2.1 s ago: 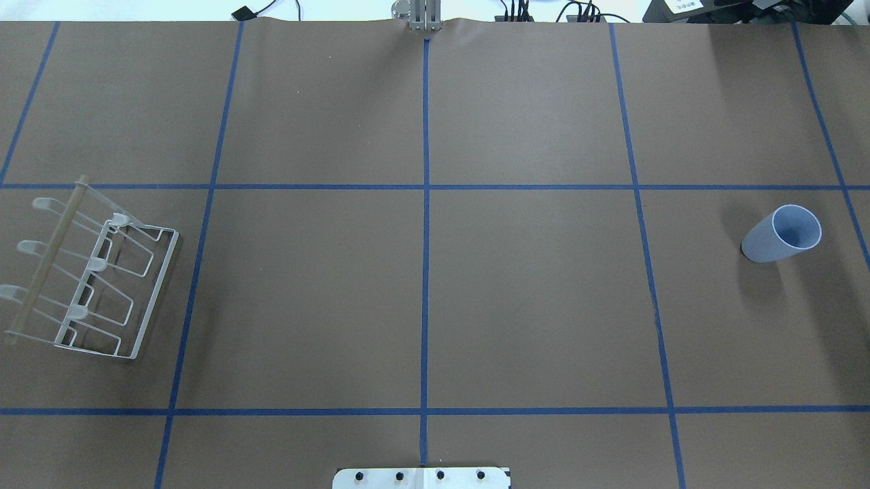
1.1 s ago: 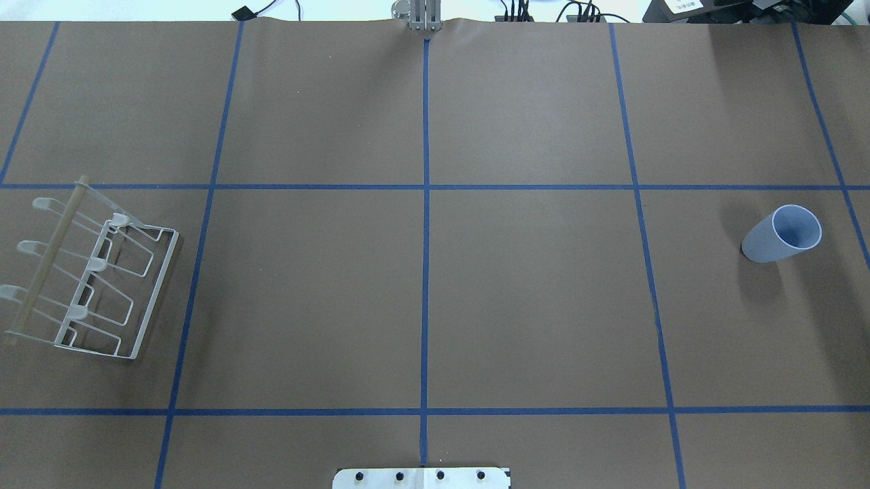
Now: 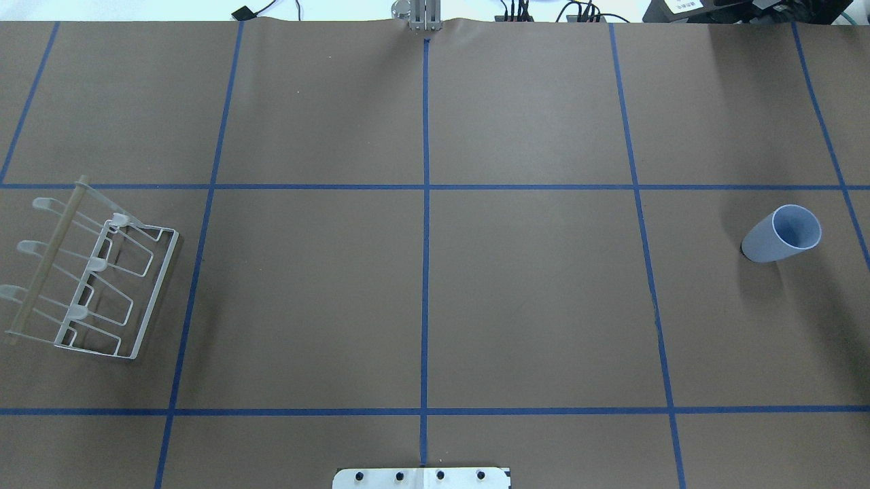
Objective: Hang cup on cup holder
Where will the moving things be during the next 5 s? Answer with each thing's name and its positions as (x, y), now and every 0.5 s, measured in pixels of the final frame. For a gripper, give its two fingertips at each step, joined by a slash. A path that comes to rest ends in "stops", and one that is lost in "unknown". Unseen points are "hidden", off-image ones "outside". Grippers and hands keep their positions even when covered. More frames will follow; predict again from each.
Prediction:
light blue cup: (782, 234) (782, 234) (782, 234) (782, 234) (782, 234) (782, 234) (768, 216) (751, 194) (707, 133) (653, 106) (592, 119)
robot's left gripper: outside outside outside outside outside outside outside outside outside outside (91, 75)/(122, 62)
robot's right gripper: outside outside (852, 208)/outside (836, 223)/outside (820, 229)/(862, 212) (817, 232)/(853, 218) (818, 230)/(825, 227) (800, 197)/(802, 197) (756, 129)/(758, 128) (688, 97)/(690, 98) (624, 124)/(625, 126)

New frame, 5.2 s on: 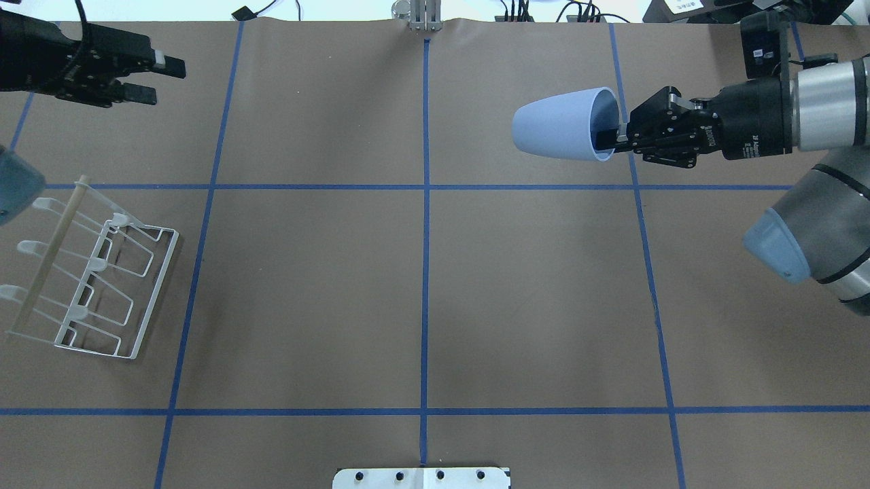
light blue cup: (567, 125) (550, 134) (533, 144) (518, 154) (510, 168) (503, 180) stops
robot's left gripper: (159, 94)/(184, 71) (295, 134)/(311, 87) (367, 153)/(375, 83) (393, 145)/(393, 59) (430, 172)/(429, 87) (436, 177)/(435, 92) (451, 187)/(452, 101) (454, 193)/(456, 108) (460, 211)/(464, 130) stops
robot's right gripper: (606, 142)/(607, 144) (591, 154)/(592, 156) (562, 165)/(562, 168) (547, 180)/(547, 183) (540, 194)/(540, 196) (532, 206)/(532, 208) stops

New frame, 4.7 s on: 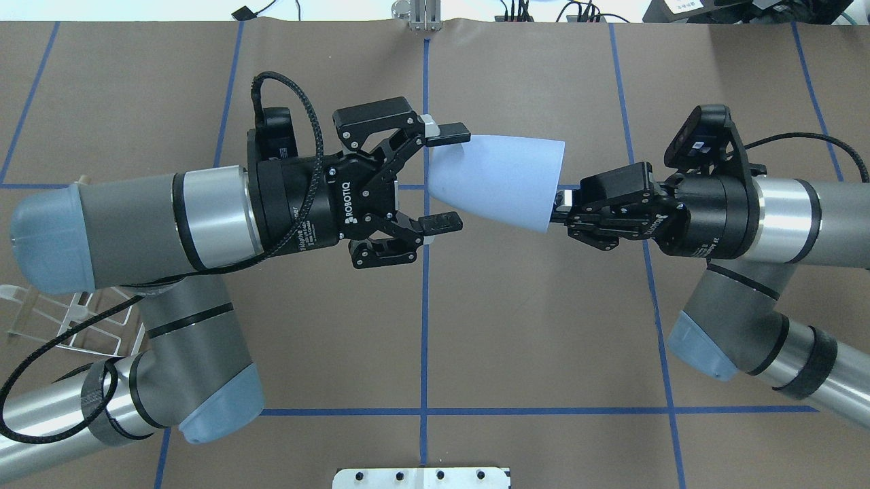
light blue cup: (499, 181) (498, 181) (499, 188) (492, 187) (457, 153) (396, 96) (312, 62) (197, 61) (127, 99) (102, 135) (98, 166)
robot's left gripper: (461, 217)/(465, 135) (459, 217)/(464, 137) (465, 216)/(470, 152) (458, 229)/(465, 166) (424, 188)/(429, 124) (366, 122)/(372, 64) (281, 75)/(300, 33) (165, 53)/(198, 32) (85, 80)/(130, 76) (49, 120)/(95, 124) (58, 149)/(105, 155)
robot's right gripper: (528, 206)/(528, 208) (529, 206)/(528, 208) (529, 198)/(528, 205) (549, 179)/(539, 216) (581, 188)/(566, 230) (625, 158)/(620, 190) (708, 87)/(735, 102) (798, 101)/(848, 102) outside outside outside

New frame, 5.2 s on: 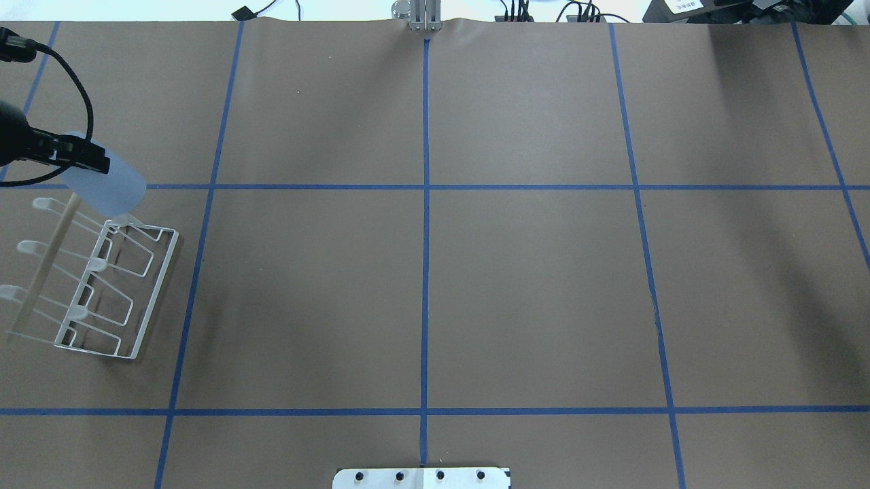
light blue cup: (103, 177) (107, 196) (111, 208) (113, 221) (116, 227) (124, 231) (135, 236) stops
robot's left gripper: (64, 159)/(109, 166) (69, 179)/(115, 187) (75, 191)/(120, 200) (78, 204)/(122, 213) (83, 213)/(128, 222) (81, 210)/(126, 220) (68, 205)/(129, 218) (54, 201)/(116, 215) outside/(13, 169) outside outside

